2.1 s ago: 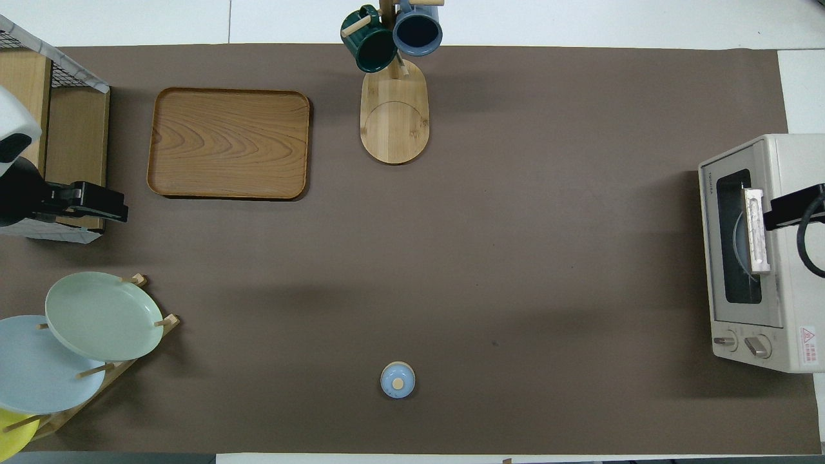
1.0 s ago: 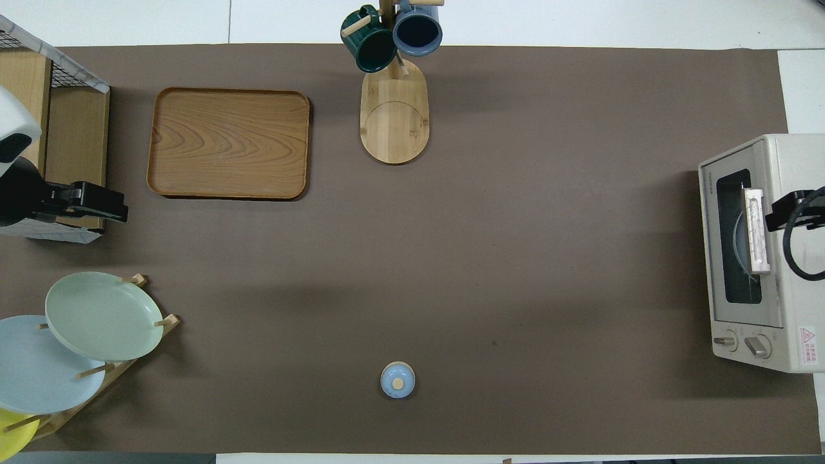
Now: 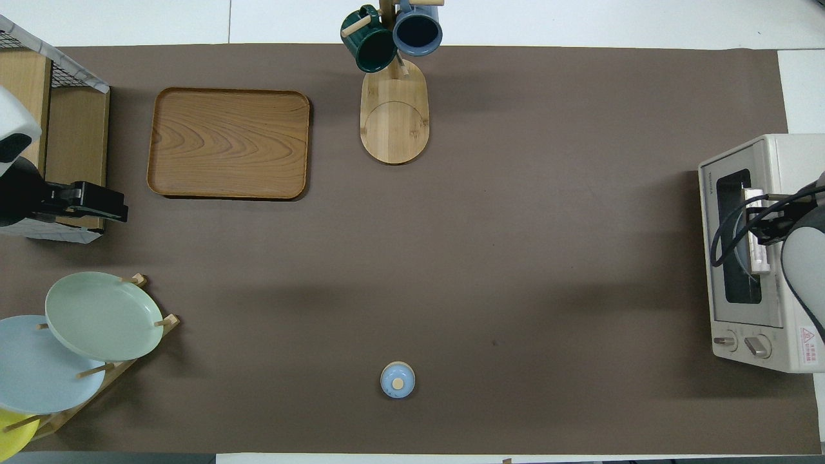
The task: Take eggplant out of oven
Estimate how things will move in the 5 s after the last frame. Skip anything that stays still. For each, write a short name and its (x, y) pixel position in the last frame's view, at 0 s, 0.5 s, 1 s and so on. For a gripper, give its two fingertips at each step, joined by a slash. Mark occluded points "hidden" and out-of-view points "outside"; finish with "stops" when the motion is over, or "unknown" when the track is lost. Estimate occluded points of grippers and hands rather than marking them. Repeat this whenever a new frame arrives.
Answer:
toaster oven door: (740, 236) (740, 236) (735, 236) (707, 236) (680, 238) (671, 241) stops
light blue plate: (770, 241) (770, 241) (770, 241) hidden hidden hidden hidden hidden hidden (732, 240) (732, 237)
robot's right gripper: (763, 237)/(762, 237) (759, 245)/(758, 245) (752, 246)/(751, 246) (695, 247)/(694, 246) (641, 243)/(640, 243) (621, 245)/(621, 245) (615, 245)/(615, 245) (622, 233)/(622, 233) (674, 236)/(655, 233) (697, 242)/(673, 240) (689, 239)/(675, 237)

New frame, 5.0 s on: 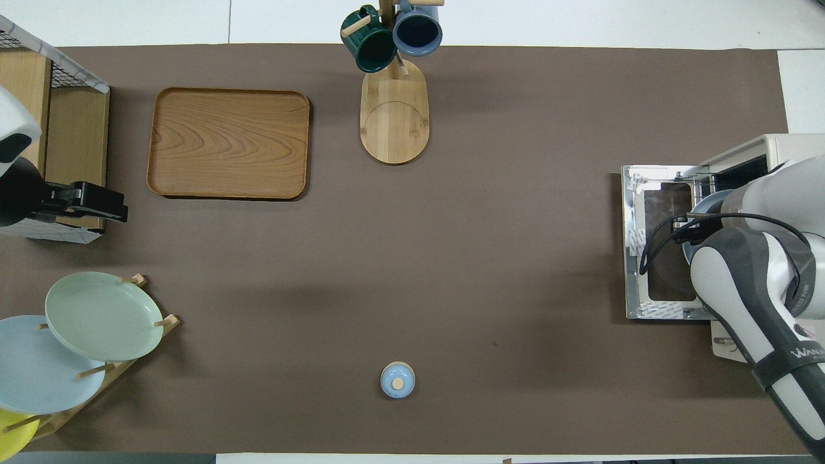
light blue plate: (732, 237) (735, 232) hidden (508, 235) (439, 240) (407, 239) (404, 234) (404, 241) stops
dark purple eggplant: hidden hidden hidden (512, 222) (442, 235) (419, 239) (413, 237) (383, 254) stops
robot's left gripper: (119, 212)/(51, 213) (119, 212)/(51, 213) (119, 212)/(51, 213) (118, 212)/(50, 213) (112, 208)/(44, 210) (104, 201)/(36, 204) (112, 201)/(44, 204) (119, 199)/(53, 202) (197, 199)/(136, 202) (353, 221)/(300, 226) (419, 253)/(372, 259)
robot's right gripper: (689, 239)/(676, 238) (684, 238)/(682, 238) (615, 230)/(614, 231) (489, 235)/(487, 235) (374, 238)/(373, 238) (363, 243)/(362, 243) (363, 232)/(358, 232) (449, 203)/(428, 202) (565, 223)/(560, 222) (605, 246)/(604, 246) (615, 249)/(613, 249)

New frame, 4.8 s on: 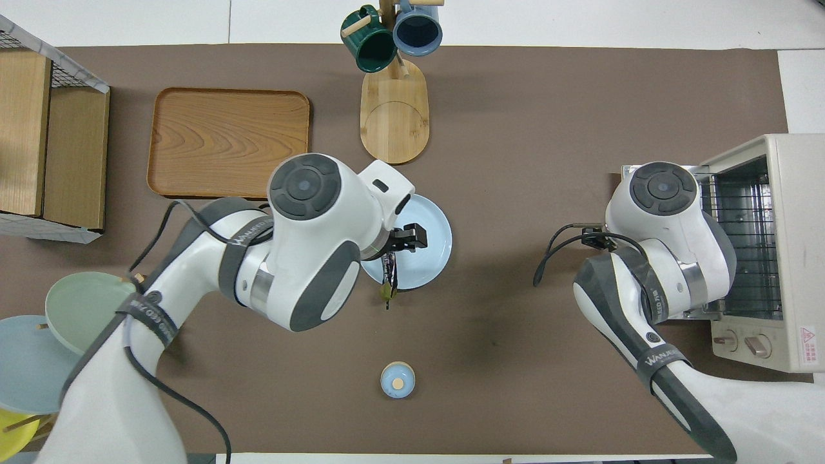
toaster oven door: (668, 242) (669, 242) (694, 238) (724, 236) (740, 236) stops
dark purple eggplant: (383, 254) (383, 254) hidden (394, 253) (373, 228) (327, 191) (279, 161) (230, 131) stops
robot's left gripper: (408, 242)/(358, 248) (418, 255)/(372, 262) (420, 258)/(376, 267) (416, 257)/(383, 263) (397, 246)/(384, 249) (274, 172)/(260, 176) (204, 148)/(191, 150) (232, 134)/(220, 136) (240, 132)/(209, 138) (201, 118)/(153, 128) (116, 149)/(54, 162)
robot's right gripper: (611, 247)/(610, 247) (618, 248)/(617, 248) (645, 235)/(643, 235) (755, 228)/(752, 229) (787, 218)/(767, 219) outside/(765, 224) (823, 222)/(749, 228) outside/(784, 228) outside/(786, 213) outside/(784, 214) outside/(772, 214)

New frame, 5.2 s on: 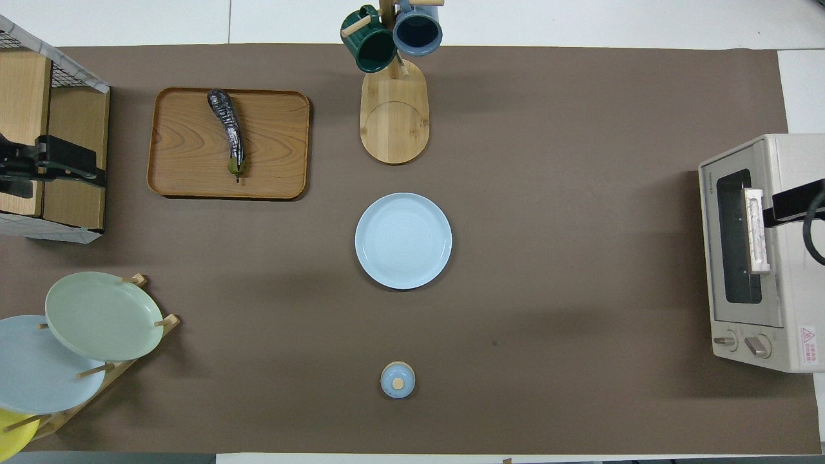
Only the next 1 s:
robot's left gripper: (95, 176)/(26, 187) (119, 215)/(55, 224) (113, 217)/(47, 225)

